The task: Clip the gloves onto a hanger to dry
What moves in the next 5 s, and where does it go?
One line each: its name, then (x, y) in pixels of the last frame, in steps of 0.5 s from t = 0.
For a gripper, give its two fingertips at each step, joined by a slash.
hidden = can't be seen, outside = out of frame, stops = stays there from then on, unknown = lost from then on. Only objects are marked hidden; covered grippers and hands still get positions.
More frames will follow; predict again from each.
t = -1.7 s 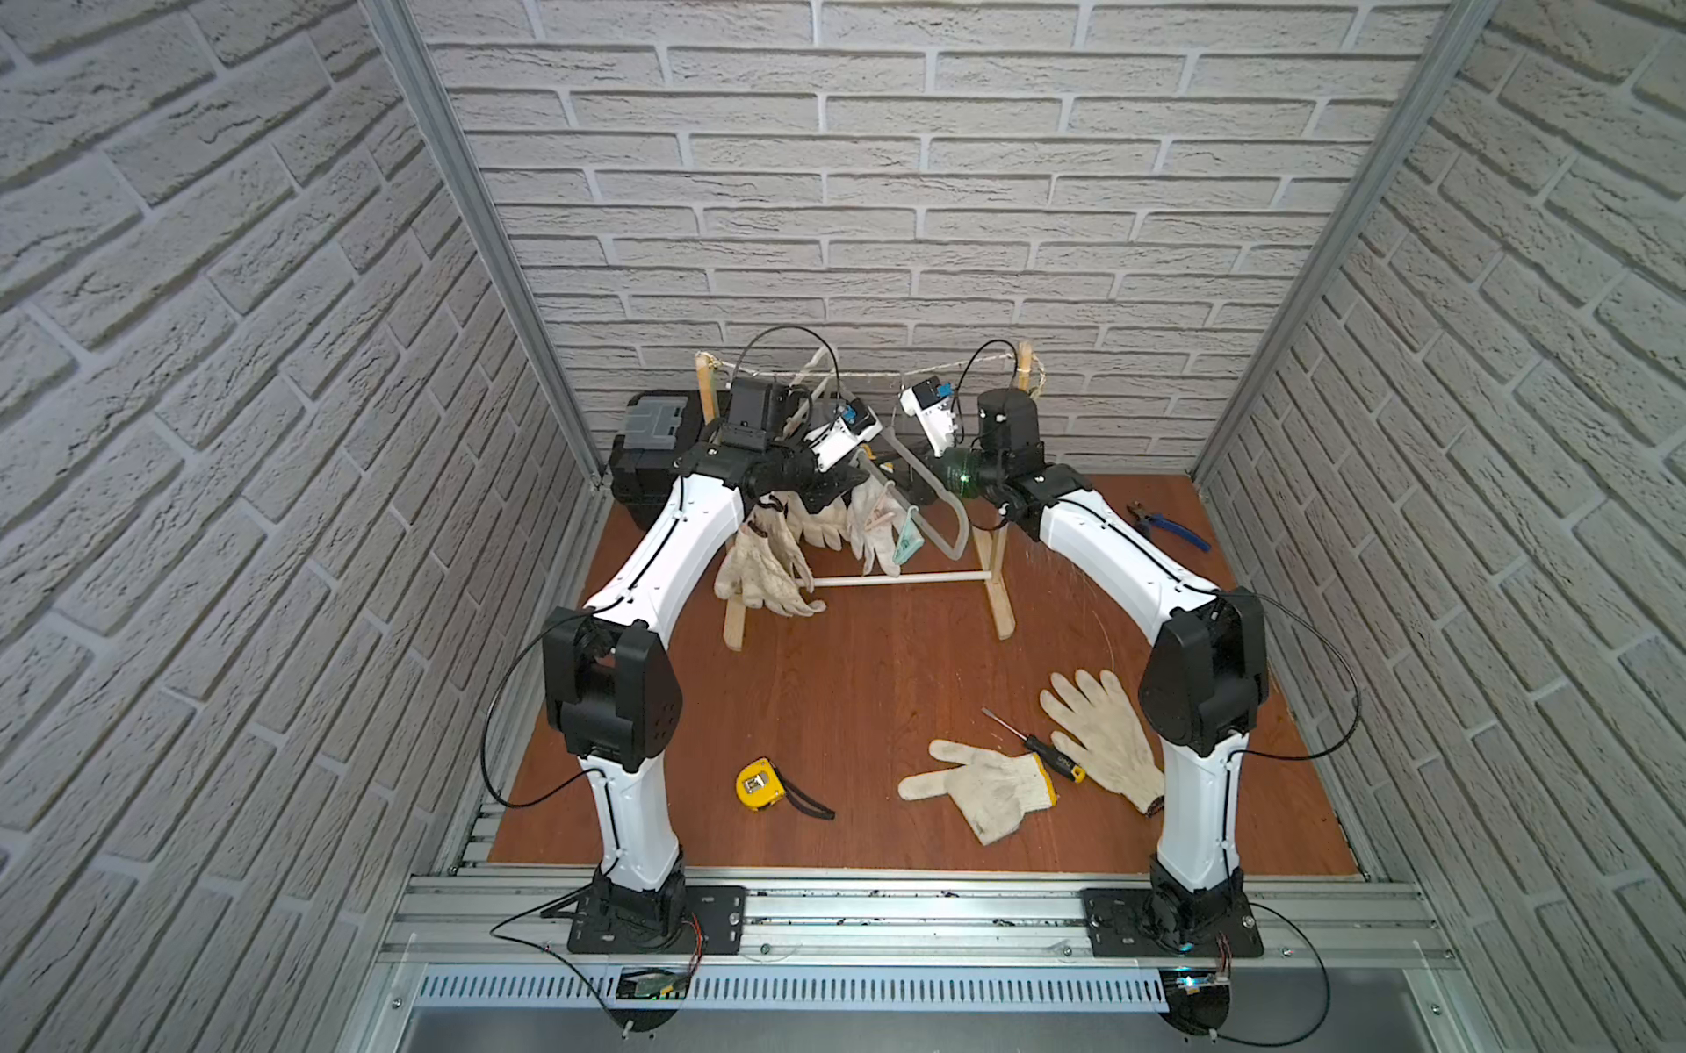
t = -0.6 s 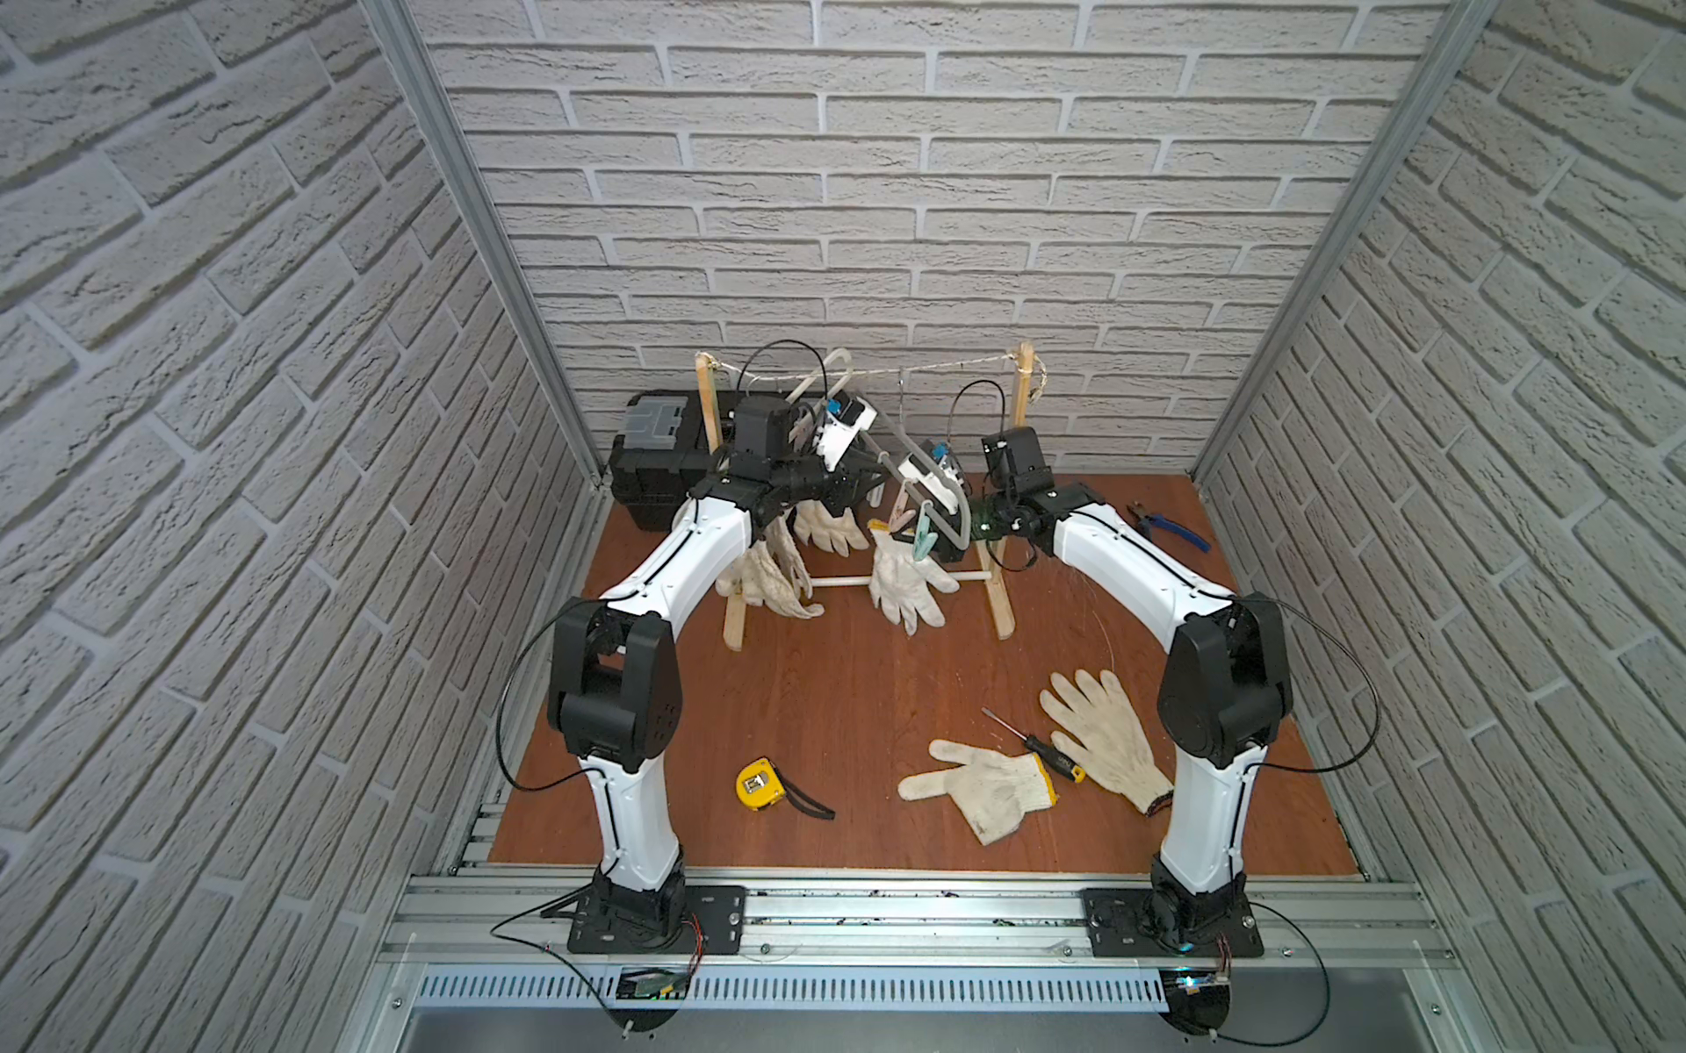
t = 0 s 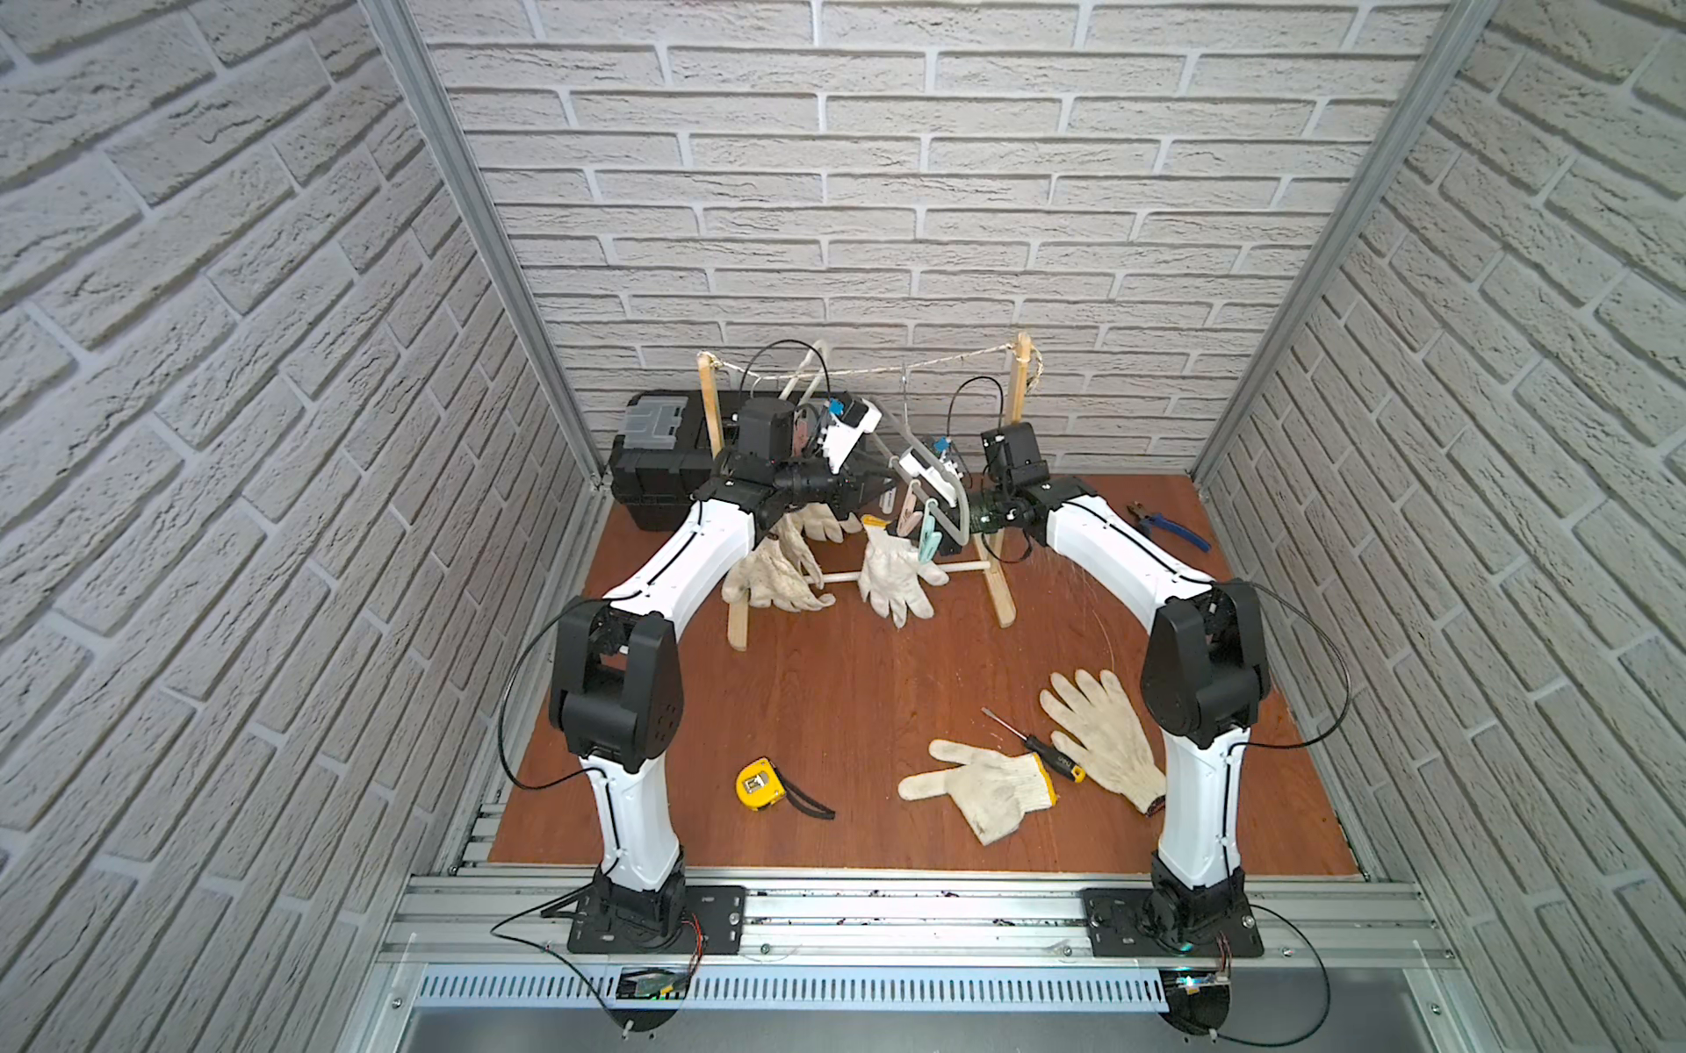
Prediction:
white glove with yellow cuff: (896, 571) (896, 567) (898, 564) (903, 560) (911, 557) (905, 550) (886, 535) (885, 508) stops
robot's left gripper: (898, 472)/(903, 480) (899, 477)/(905, 484) (901, 479)/(906, 487) (904, 481)/(909, 490) (906, 480)/(911, 488) (901, 476)/(915, 496) (879, 474)/(908, 506) (854, 490)/(897, 530) (838, 570)/(887, 614) (861, 650)/(909, 695) (860, 652)/(909, 696)
robot's right gripper: (891, 528)/(891, 527) (894, 521)/(894, 520) (900, 517)/(900, 517) (904, 516)/(904, 516) (908, 508)/(908, 508) (908, 506)/(910, 503) (922, 508)/(937, 493) (980, 568)/(1011, 560) (1009, 701)/(1049, 701) (1044, 799)/(1076, 808) (1040, 786)/(1044, 787)

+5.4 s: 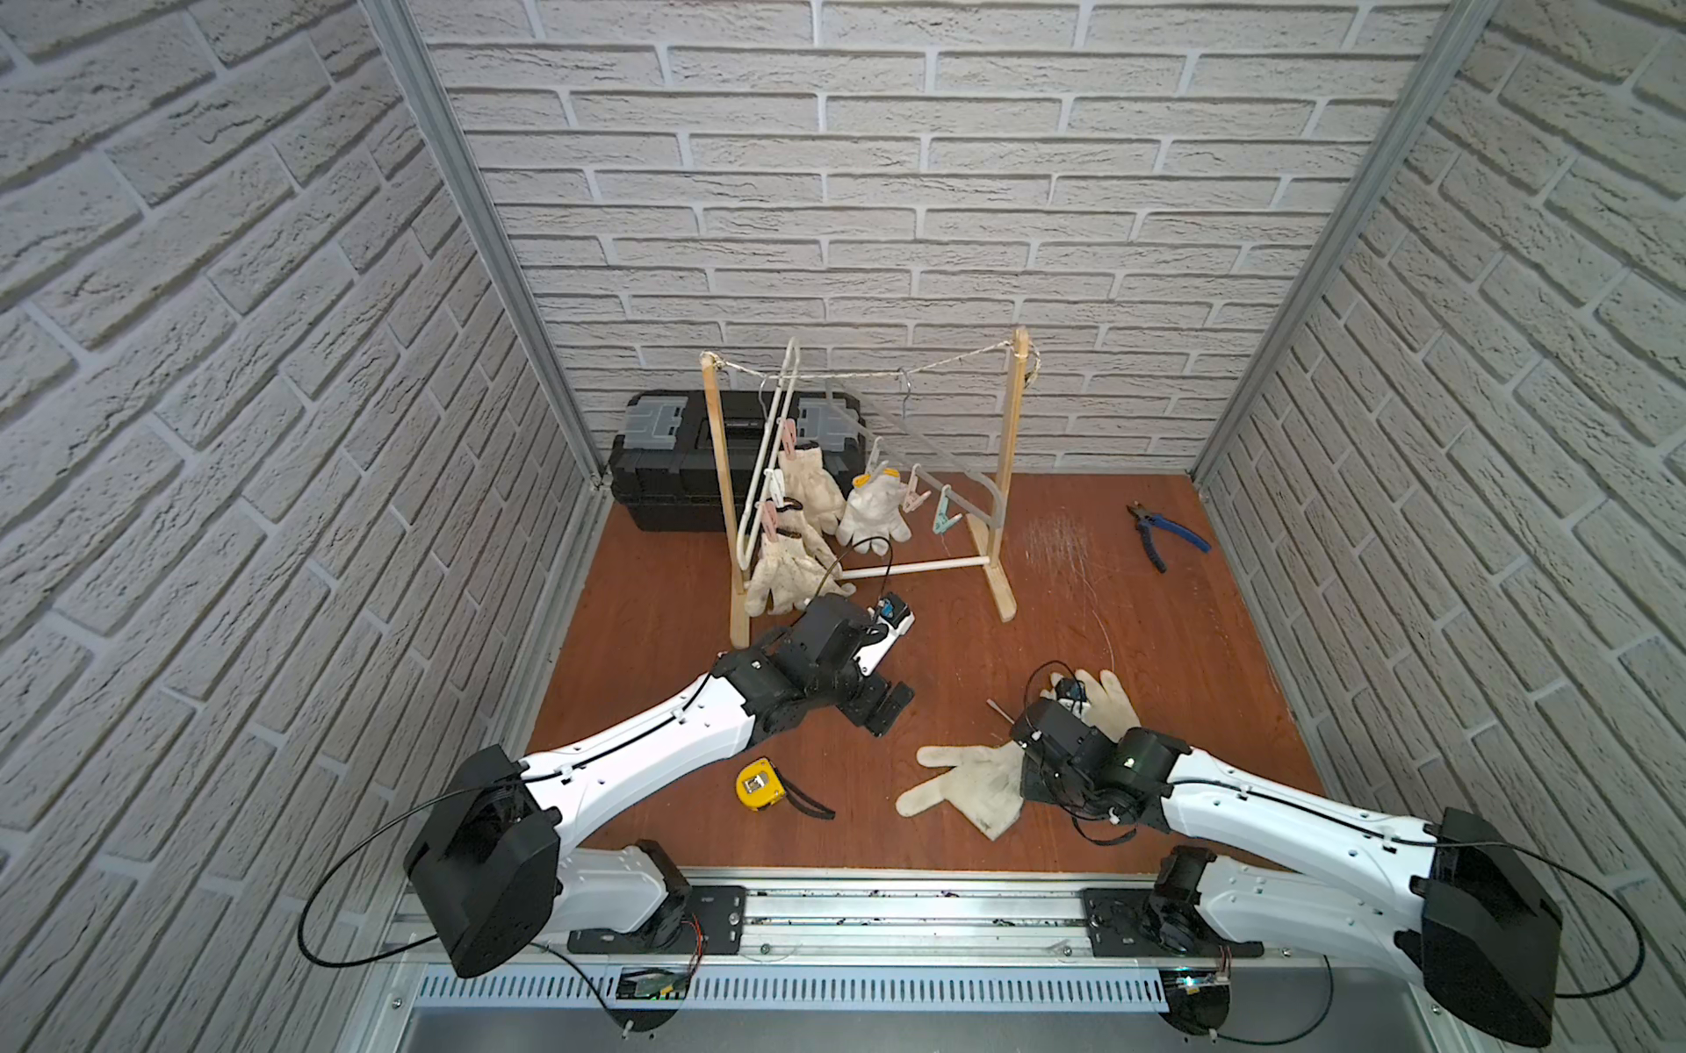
white glove with yellow cuff: (977, 784) (969, 719) (943, 674) (913, 676) (903, 671) (898, 667) (957, 668) (1007, 621) (1012, 580) stops
robot's left gripper: (860, 651)/(910, 696) (857, 628)/(905, 673) (882, 624)/(911, 679) (907, 632)/(909, 639) (896, 632)/(897, 634) (894, 628)/(895, 630) (875, 561)/(906, 606) (874, 497)/(914, 531) (886, 472)/(924, 504) (899, 467)/(928, 492) (905, 478)/(919, 489)
robot's right gripper: (1039, 773)/(1040, 774) (994, 695)/(995, 695) (969, 643)/(969, 643) (931, 633)/(932, 632) (931, 630)/(943, 597) (905, 629)/(905, 623) (955, 638)/(955, 638) (1019, 564)/(1020, 563) (1014, 533)/(1015, 533) (1004, 527)/(1005, 527) (997, 531)/(997, 530)

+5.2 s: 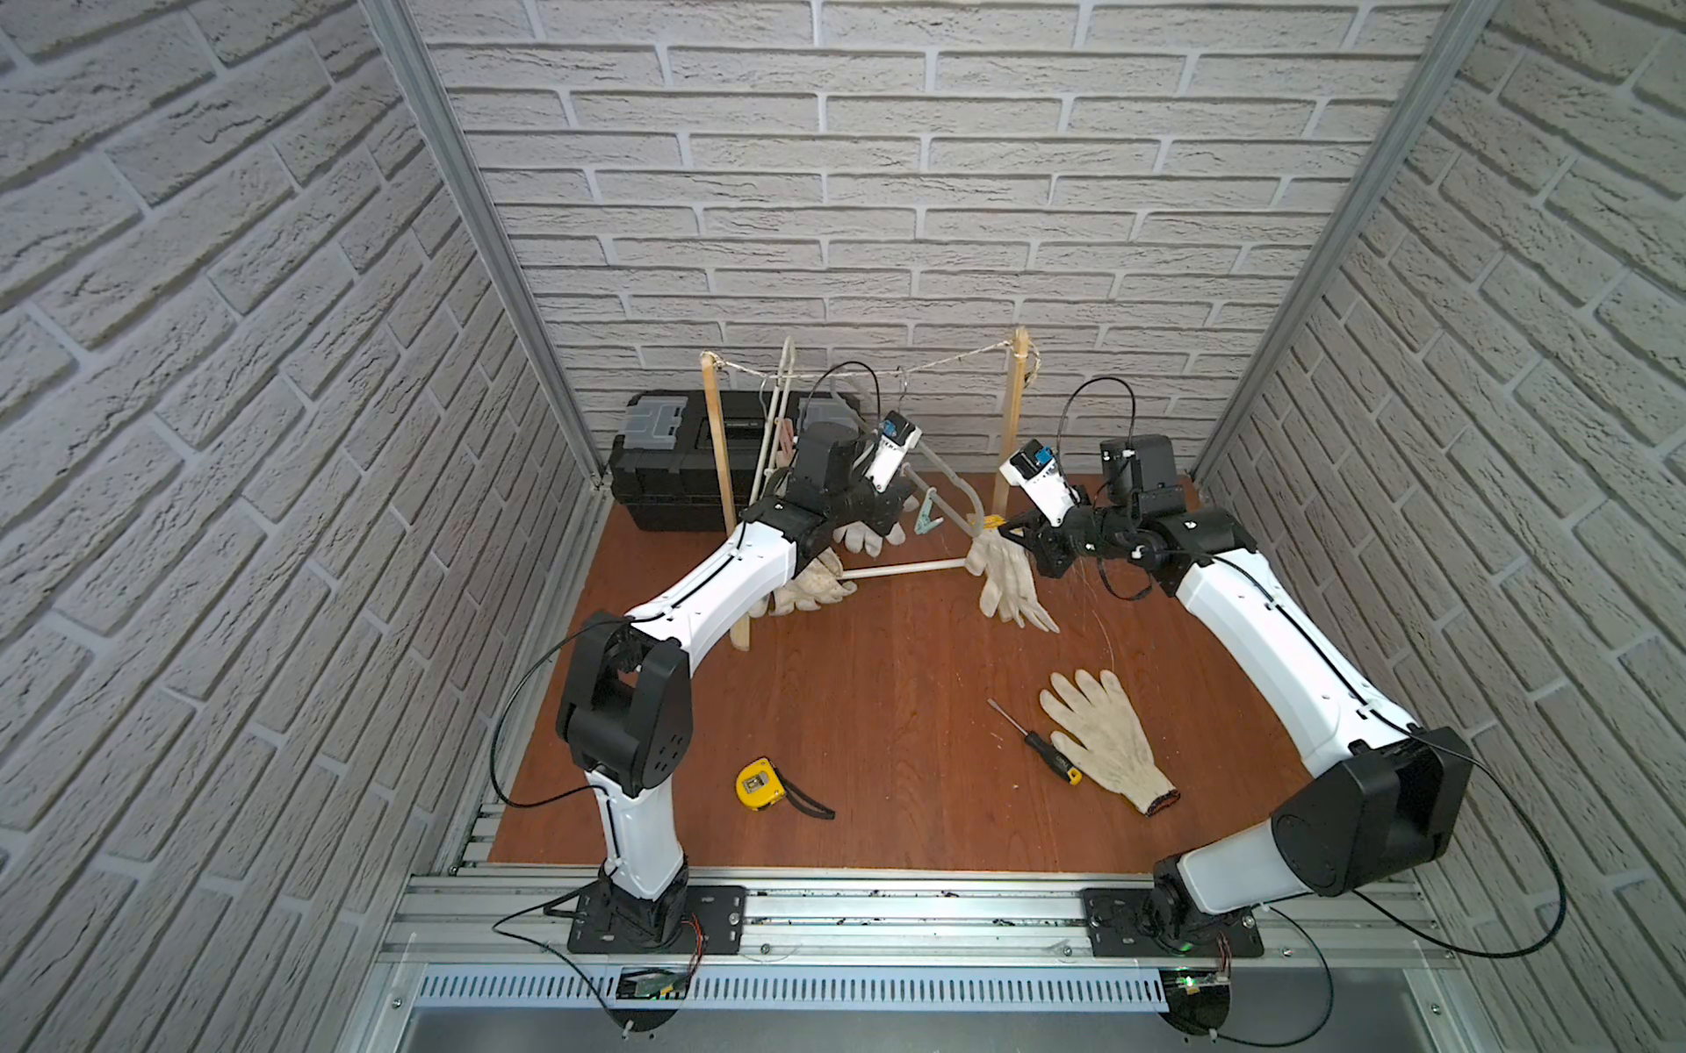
white glove with yellow cuff: (1006, 574) (969, 582) (931, 585) (922, 577) (922, 577) (919, 571) (911, 547) stops
white glove with dark cuff: (1106, 737) (1106, 737) (1106, 737) (1106, 737) (1106, 737) (1106, 737) (1106, 737) (1106, 737) (1104, 735) (1101, 732) (1098, 702)
robot's left gripper: (904, 477)/(915, 486) (916, 490)/(923, 497) (923, 502)/(929, 510) (923, 505)/(929, 512) (921, 505)/(926, 512) (916, 499)/(931, 518) (885, 494)/(920, 527) (869, 523)/(913, 564) (883, 584)/(929, 631) (886, 596)/(932, 641) (881, 599)/(927, 645)
robot's right gripper: (1001, 530)/(1002, 530) (960, 551)/(960, 550) (931, 545)/(931, 544) (926, 537)/(926, 536) (923, 538)/(924, 537) (923, 536)/(924, 531) (938, 556)/(952, 538) (1025, 601)/(1062, 597) (1138, 724)/(1184, 751) (1135, 772)/(1159, 793) (1138, 764)/(1140, 766)

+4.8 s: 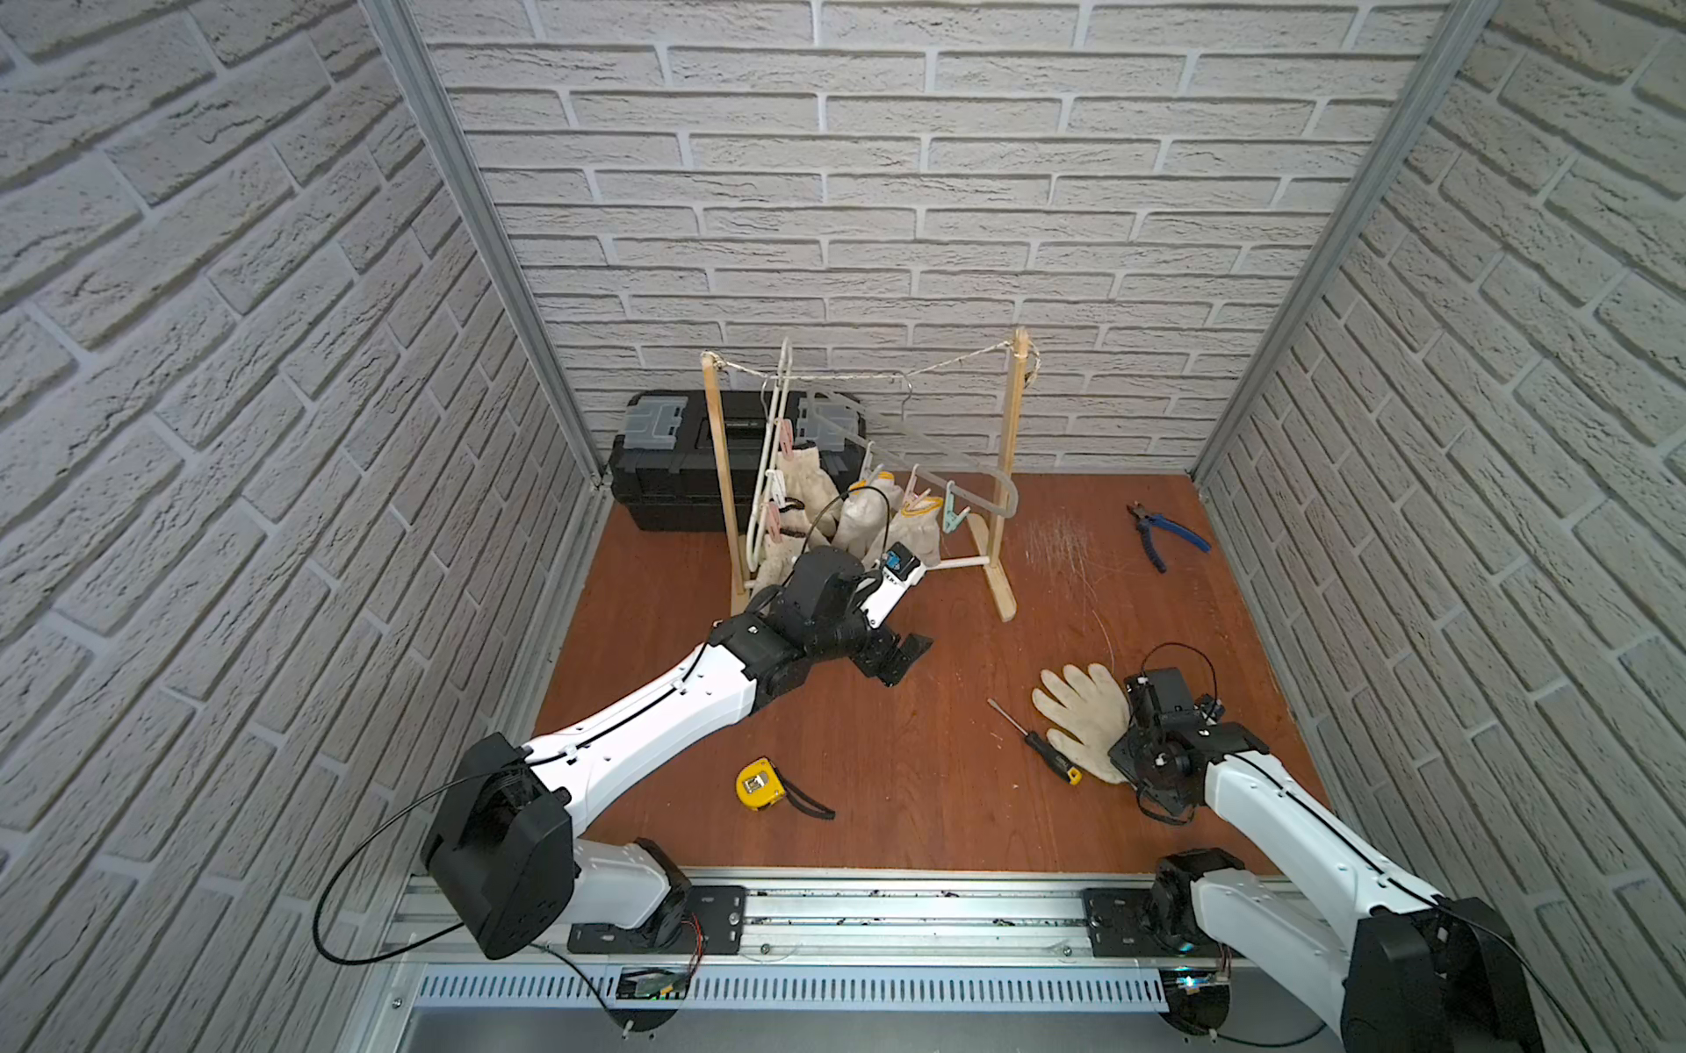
white glove with dark cuff: (1096, 727) (1101, 666) (977, 668) (921, 672) (915, 669) (907, 661) (893, 645) (903, 630) (922, 640) (972, 628) (1023, 616)
robot's left gripper: (884, 599)/(930, 644) (877, 586)/(923, 633) (893, 562)/(925, 613) (923, 607)/(936, 636) (933, 621)/(943, 649) (934, 627)/(935, 630) (911, 610)/(912, 613) (914, 592)/(916, 595) (913, 589)/(921, 605) (916, 542)/(943, 577) (912, 513)/(951, 545)
robot's right gripper: (1136, 769)/(1144, 776) (1124, 659)/(1126, 659) (987, 627)/(988, 625) (946, 643)/(947, 640) (945, 639)/(946, 636) (943, 637)/(944, 635) (938, 630)/(965, 605) (925, 612)/(935, 610) (934, 610)/(935, 610) (986, 633)/(986, 632) (1031, 582)/(1032, 581)

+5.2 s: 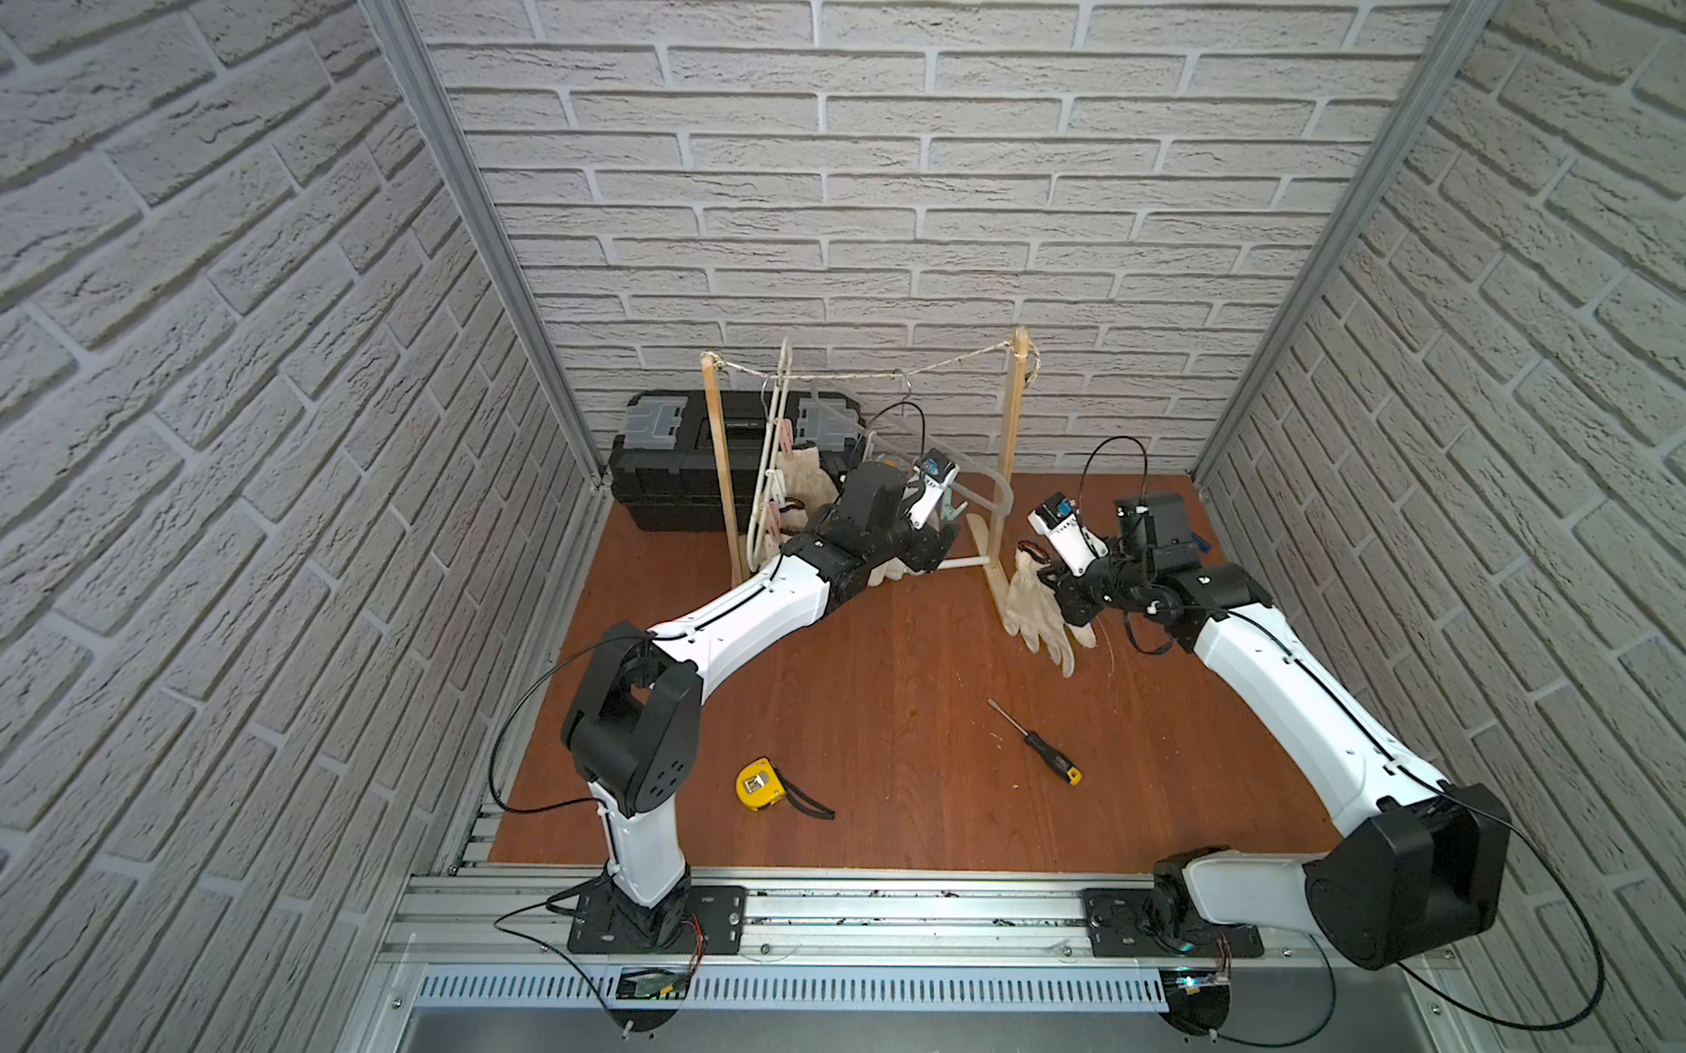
white glove with dark cuff: (1043, 611) (1038, 573) (1033, 534) (1005, 543) (987, 549) (983, 556) (988, 561) (990, 564) (988, 567) (982, 570) (976, 573)
robot's left gripper: (917, 497)/(958, 528) (923, 484)/(965, 514) (926, 485)/(968, 516) (924, 496)/(959, 524) (928, 502)/(960, 532) (942, 510)/(968, 541) (944, 512)/(971, 549) (950, 520)/(974, 555) (925, 523)/(955, 566) (895, 520)/(933, 569) (883, 527)/(915, 575)
robot's right gripper: (1041, 576)/(1042, 575) (1048, 524)/(1049, 523) (1040, 498)/(1041, 497) (1016, 505)/(1016, 504) (994, 520)/(995, 519) (993, 521)/(993, 520) (995, 527)/(996, 527) (1000, 527)/(1000, 527) (997, 531)/(998, 531) (986, 537)/(986, 536) (981, 536)/(981, 535)

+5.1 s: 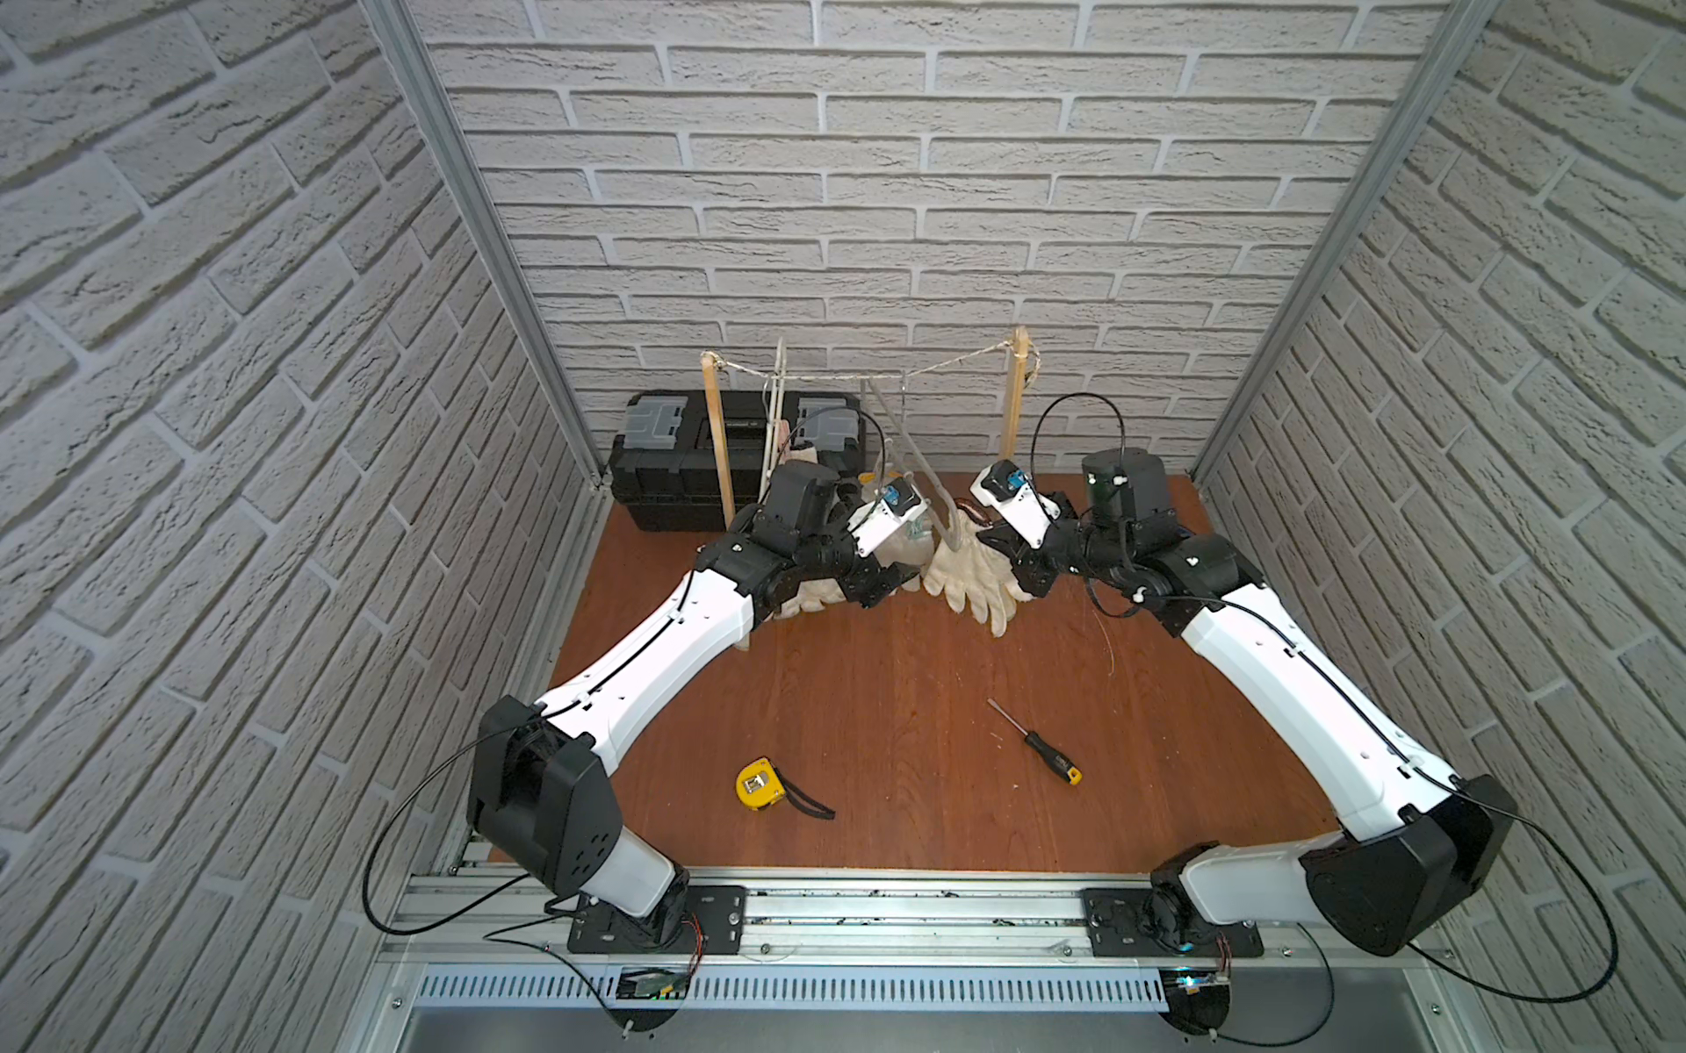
white glove with dark cuff: (975, 574) (975, 574) (975, 575) (975, 577) (977, 579) (959, 611) (933, 612) (923, 609) (922, 606) stops
robot's left gripper: (888, 527)/(917, 573) (908, 520)/(927, 561) (916, 514)/(931, 549) (925, 507)/(934, 529) (919, 514)/(925, 526) (925, 520)/(930, 530) (925, 529)/(929, 538) (927, 533)/(931, 542) (927, 532)/(931, 541) (926, 524)/(933, 544) (894, 517)/(926, 561)
robot's right gripper: (980, 536)/(980, 535) (977, 540)/(977, 539) (977, 539)/(978, 538) (977, 543)/(977, 542) (982, 541)/(983, 540) (960, 582)/(960, 581) (939, 588)/(940, 587) (933, 581)/(934, 580) (934, 570)/(934, 569) (933, 568)/(933, 567) (944, 566)/(955, 547)

